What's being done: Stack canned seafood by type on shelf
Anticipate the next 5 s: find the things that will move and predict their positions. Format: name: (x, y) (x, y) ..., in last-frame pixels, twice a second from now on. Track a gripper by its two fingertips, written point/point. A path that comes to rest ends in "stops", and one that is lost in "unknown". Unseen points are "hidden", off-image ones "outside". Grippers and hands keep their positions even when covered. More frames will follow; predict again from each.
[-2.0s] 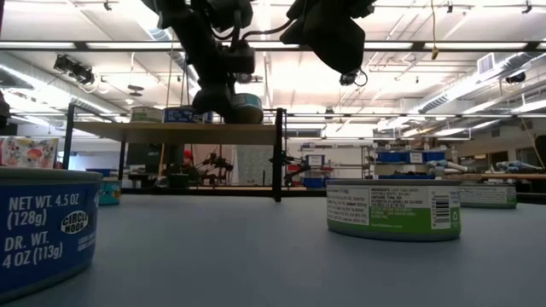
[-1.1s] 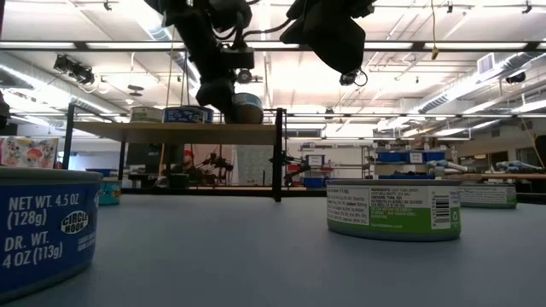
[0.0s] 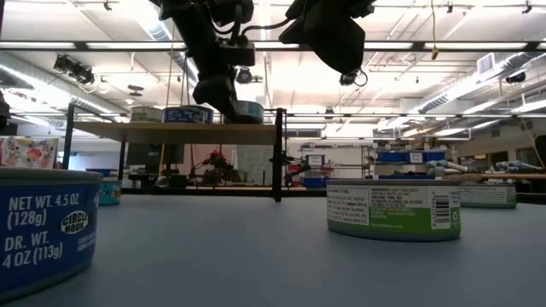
robot's left gripper: (236, 108)/(234, 120) (236, 104)/(235, 117) (246, 95)/(246, 98) (261, 70)/(260, 67) (231, 82)/(225, 78) (244, 112)/(239, 110) (263, 89)/(261, 89) (292, 105)/(276, 112) (307, 98)/(285, 113) (349, 130)/(329, 147) (349, 176)/(330, 196)
robot's right gripper: (283, 41)/(289, 18) (283, 41)/(289, 18) (286, 40)/(293, 22) (278, 65)/(278, 63) (300, 98)/(300, 98) (310, 116)/(310, 115) (360, 108)/(359, 108) (372, 118)/(370, 118) (374, 123)/(372, 122) (369, 134)/(368, 134) (360, 127)/(359, 127)

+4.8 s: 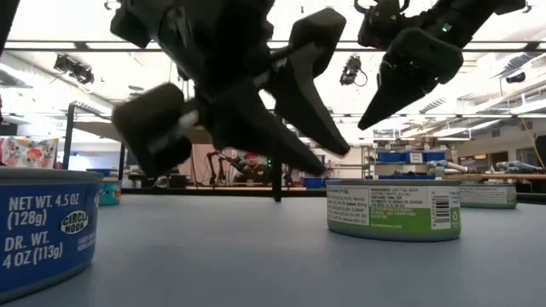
green and white tuna can: (393, 210) (402, 210) (411, 210) (412, 210) (415, 209) (411, 197) (395, 197) (379, 201) (376, 202) (376, 202) (368, 196)
robot's left gripper: (344, 153)/(324, 172) (346, 181)/(331, 197) (351, 175)/(342, 185) (367, 157)/(349, 179) (370, 187)/(352, 209) (365, 195)/(364, 197) (360, 175)/(360, 175) (328, 124)/(328, 124) (315, 149)/(306, 156) (298, 178)/(285, 187) (315, 145)/(305, 158)
robot's right gripper: (361, 128)/(361, 128) (359, 126)/(358, 126) (355, 123)/(354, 123) (354, 122)/(354, 123) (352, 120)/(351, 121) (353, 119)/(352, 119) (376, 101)/(369, 103) (414, 71)/(395, 79) (435, 150)/(399, 139) (416, 205)/(397, 187) (390, 181)/(390, 181)

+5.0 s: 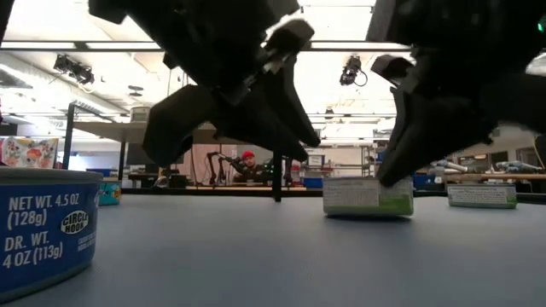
green and white tuna can: (368, 196) (359, 187) (351, 178) (346, 173) (329, 158) (299, 119) (217, 51) (162, 61) (139, 71) (131, 85) (129, 99)
robot's left gripper: (315, 145)/(305, 158) (324, 134)/(307, 160) (334, 148)/(320, 191) (334, 154)/(324, 188) (321, 152)/(314, 175) (286, 108)/(278, 128) (211, 44)/(207, 57) (145, 52)/(142, 60) (132, 64)/(131, 72) (125, 78)/(123, 86) (128, 92)/(125, 100)
robot's right gripper: (390, 181)/(390, 181) (370, 162)/(370, 162) (362, 155)/(362, 155) (354, 139)/(354, 139) (348, 131)/(347, 131) (348, 49)/(347, 50) (352, 55)/(352, 55) (348, 59)/(348, 59) stops

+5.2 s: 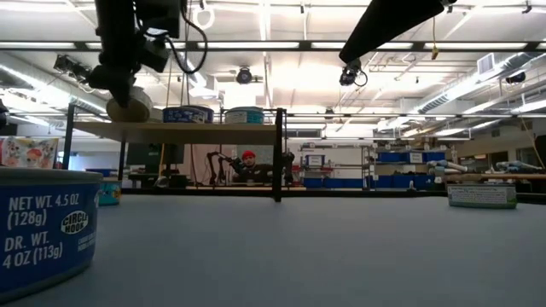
green and white tuna can: (129, 105) (130, 109) (132, 116) stops
teal tuna can: (87, 192) (87, 192) (87, 192) (87, 192) (87, 192) (87, 192) (87, 192) (92, 192) (117, 195) (145, 195) (143, 196)
robot's left gripper: (128, 99)/(125, 106) (129, 102)/(125, 112) (129, 103)/(123, 114) (138, 100)/(134, 107) (149, 82)/(148, 82) (93, 103)/(93, 102) (76, 160)/(76, 160) (79, 184)/(79, 184) (113, 181)/(113, 181) (157, 171)/(157, 171) (124, 150)/(124, 150)
robot's right gripper: (347, 60)/(347, 60) (348, 60)/(348, 60) (348, 60)/(348, 60) (342, 82)/(342, 82) (286, 51)/(286, 51) (257, 89)/(258, 90) (250, 99)/(251, 99) (251, 99)/(251, 99) (269, 107)/(269, 107) (282, 116)/(282, 116) (292, 130)/(291, 130)

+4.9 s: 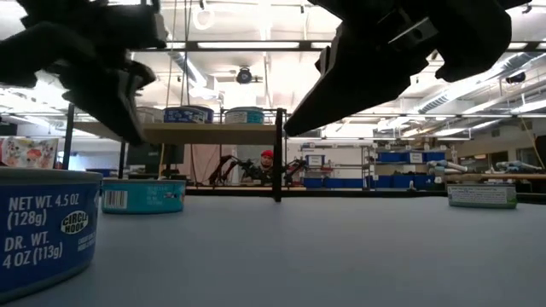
teal tuna can: (143, 196) (143, 196) (145, 196) (152, 196) (152, 196) (152, 196) (152, 196) (152, 196) (187, 197) stops
robot's left gripper: (140, 145)/(140, 145) (77, 182)/(77, 182) (102, 193)/(98, 195) (101, 191)/(86, 198) (58, 213)/(35, 217) (42, 219)/(14, 224) (31, 221)/outside (84, 193)/(64, 198) (145, 178)/(144, 178) (172, 149)/(166, 149) (173, 188)/(160, 194)
robot's right gripper: (292, 129)/(292, 129) (297, 138)/(297, 137) (295, 139)/(294, 139) (298, 143)/(297, 143) stops

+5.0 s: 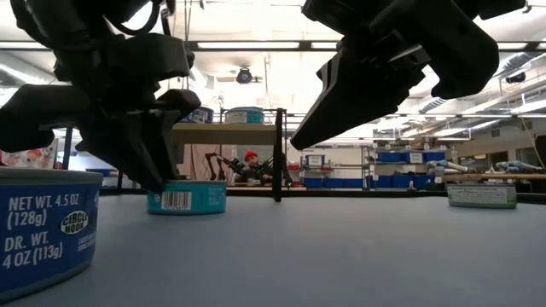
teal tuna can: (187, 197) (191, 184) (217, 153) (237, 140) (256, 134) (274, 127) (278, 124) (278, 121) (278, 119) (269, 110) (255, 98)
robot's left gripper: (173, 188)/(160, 194) (168, 185)/(167, 186) (213, 128)/(213, 128) (238, 105)/(238, 105) (259, 100)/(259, 100) (282, 86)/(282, 86) (284, 82)/(284, 82) (280, 72)/(277, 64) (281, 62)/(277, 53) (246, 21)/(238, 3) (202, 42)/(198, 27)
robot's right gripper: (299, 144)/(299, 144) (299, 144)/(298, 144) (299, 142)/(297, 140) (319, 156)/(311, 136) (309, 129)/(300, 97) (303, 129)/(295, 95) (298, 123)/(292, 103) (294, 115)/(290, 97) (294, 116)/(290, 97) (290, 115)/(286, 96) (252, 80)/(252, 64)

